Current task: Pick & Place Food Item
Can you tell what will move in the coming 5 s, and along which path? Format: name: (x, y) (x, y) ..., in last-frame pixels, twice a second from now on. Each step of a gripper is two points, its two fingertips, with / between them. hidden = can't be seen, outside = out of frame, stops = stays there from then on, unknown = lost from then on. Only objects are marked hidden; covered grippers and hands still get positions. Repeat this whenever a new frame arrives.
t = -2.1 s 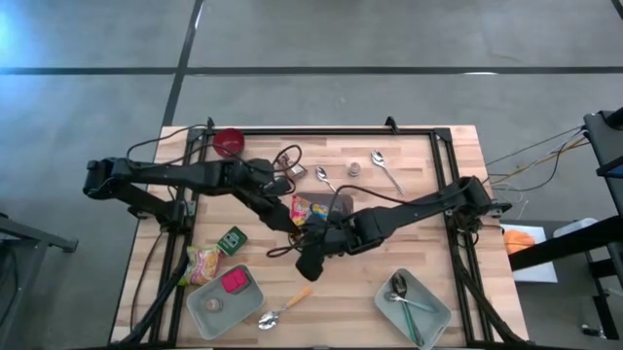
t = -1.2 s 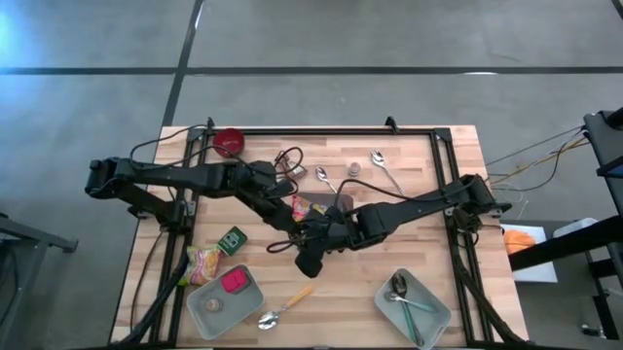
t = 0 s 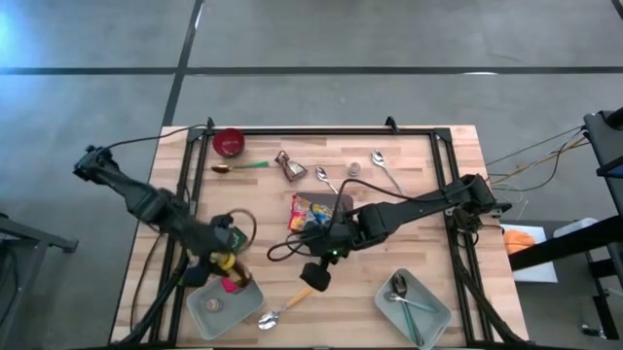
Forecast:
yellow-lidded jar: (235, 269) (239, 283) (246, 288) (251, 292) stops
robot's left gripper: (235, 258)/(229, 274) (237, 271)/(234, 287) (241, 274)/(240, 289) (246, 280)/(244, 296) (250, 278)/(249, 303) (254, 280)/(256, 307) (279, 264)/(285, 287) (303, 225)/(314, 240) (304, 206)/(319, 212) stops
robot's right gripper: (301, 277)/(311, 255) (305, 284)/(315, 263) (310, 285)/(321, 263) (313, 290)/(323, 265) (316, 291)/(327, 267) (373, 267)/(386, 243) (384, 241)/(376, 216) (397, 176)/(400, 163) (392, 172)/(400, 159) (377, 174)/(388, 162) (373, 184)/(389, 176)

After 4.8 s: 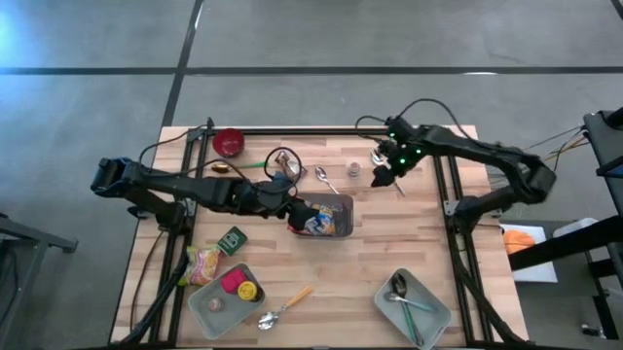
robot's right gripper: (370, 186)/(383, 179) (376, 178)/(392, 168) (375, 181)/(391, 173) (377, 182)/(388, 178) (380, 183)/(388, 180) (381, 178)/(391, 176) (388, 180)/(398, 177) (391, 186)/(402, 183) (396, 191)/(406, 188) (396, 195)/(405, 192) (402, 196)/(402, 196)

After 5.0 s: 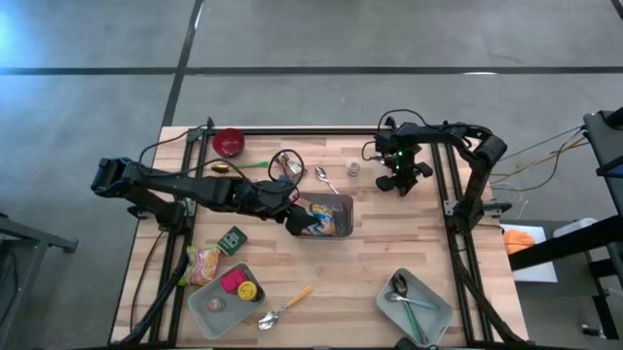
large silver spork: (387, 171) (389, 171) (391, 172) (392, 171) (392, 171) (392, 171) (394, 173) (397, 177) (401, 193) (398, 194) (396, 196)
robot's right gripper: (402, 196)/(402, 196) (402, 193)/(403, 193) (407, 196)/(408, 196) (397, 188)/(397, 188) (393, 188)/(402, 185) (394, 191)/(404, 188) (401, 194)/(402, 194) (408, 197)/(409, 197) (412, 214)/(412, 214) (411, 216)/(411, 216) (405, 218)/(414, 212)

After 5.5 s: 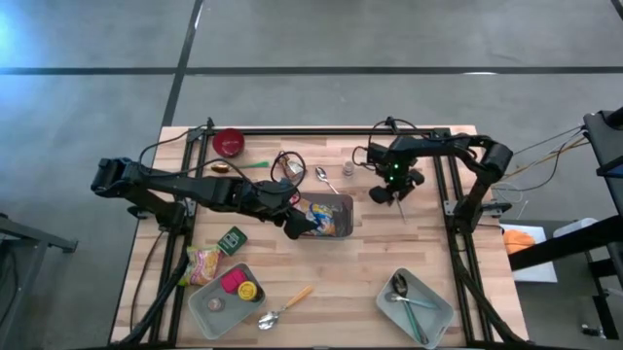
large silver spork: (395, 197) (397, 196) (404, 204) (419, 227) (429, 254) (426, 285) (413, 300) stops
robot's left gripper: (305, 216)/(317, 227) (305, 217)/(317, 228) (303, 217)/(315, 228) (303, 216)/(316, 227) (304, 212)/(315, 226) (305, 212)/(316, 226) (305, 213)/(315, 226) (304, 215)/(315, 229) (304, 216)/(314, 230) (303, 216)/(314, 229) (297, 204)/(309, 217)
robot's right gripper: (389, 205)/(398, 200) (395, 199)/(395, 199) (400, 198)/(400, 198) (421, 227)/(421, 227) (427, 265)/(427, 265) (426, 295)/(426, 295) (415, 307)/(415, 307) (413, 312)/(413, 312) (410, 315)/(418, 309) (406, 320)/(419, 311) (407, 313)/(420, 301)

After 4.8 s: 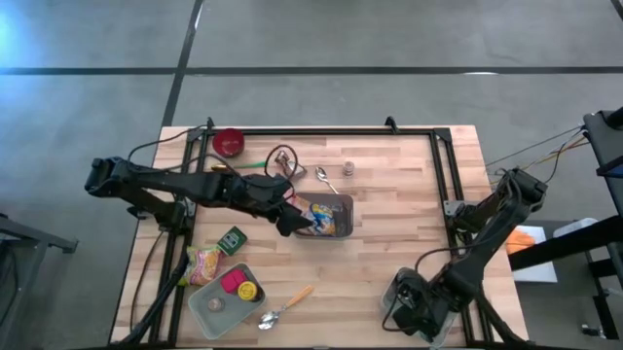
robot's left gripper: (302, 213)/(312, 224) (286, 199)/(299, 213) (287, 198)/(299, 214) (268, 189)/(277, 210) (265, 186)/(273, 208) (264, 178)/(275, 198) stops
robot's right gripper: (406, 319)/(418, 308) (412, 287)/(425, 274) (391, 269)/(404, 256) (341, 182)/(356, 179) (338, 163)/(354, 161) (339, 164)/(353, 159) (344, 170)/(359, 167) (341, 168)/(349, 167) (339, 167)/(349, 165) stops

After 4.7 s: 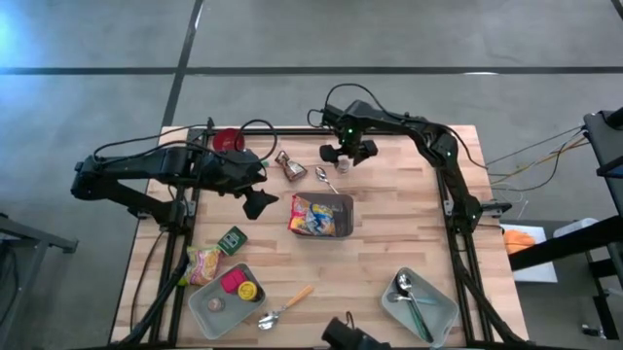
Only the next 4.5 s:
small clear shaker: (343, 166) (344, 166) (341, 166) (335, 165) (319, 173) (301, 184) (292, 191) (290, 195) (289, 194) (285, 191)
robot's left gripper: (266, 180)/(277, 199) (266, 181)/(277, 199) (266, 181)/(277, 200) (263, 182)/(274, 201) (263, 177)/(272, 199) (282, 169)/(287, 195) (296, 184)/(295, 210) (297, 191)/(296, 213) (297, 197)/(295, 209) (295, 197)/(293, 209)
robot's right gripper: (335, 169)/(352, 167) (337, 166)/(348, 165) (339, 167)/(348, 166) (332, 167)/(340, 164) (315, 172)/(321, 167) (303, 187)/(308, 182) (295, 195)/(299, 189) (295, 201)/(298, 195) (293, 200)/(297, 194) (286, 195)/(291, 187)

